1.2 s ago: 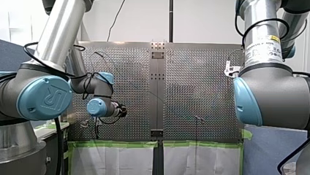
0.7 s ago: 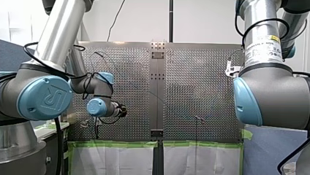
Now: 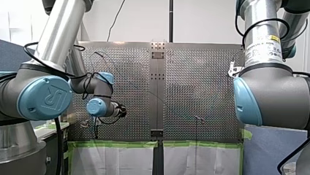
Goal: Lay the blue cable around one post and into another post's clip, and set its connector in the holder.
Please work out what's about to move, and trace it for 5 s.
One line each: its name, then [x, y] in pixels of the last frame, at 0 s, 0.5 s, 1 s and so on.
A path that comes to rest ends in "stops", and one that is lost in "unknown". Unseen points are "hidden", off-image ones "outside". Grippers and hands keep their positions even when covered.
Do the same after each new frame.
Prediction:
robot's left gripper: [125, 112] [124, 112] [125, 113] [125, 113] [123, 110] [118, 109] stops
robot's right gripper: [240, 74] [247, 72] [239, 63] [229, 60] [219, 78] [210, 88] [197, 102] [181, 106] [176, 112] [163, 113] [163, 117]

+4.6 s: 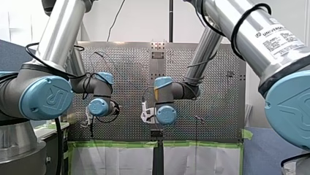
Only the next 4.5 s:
robot's right gripper: [161, 113] [165, 118] [171, 116] [168, 116] stops

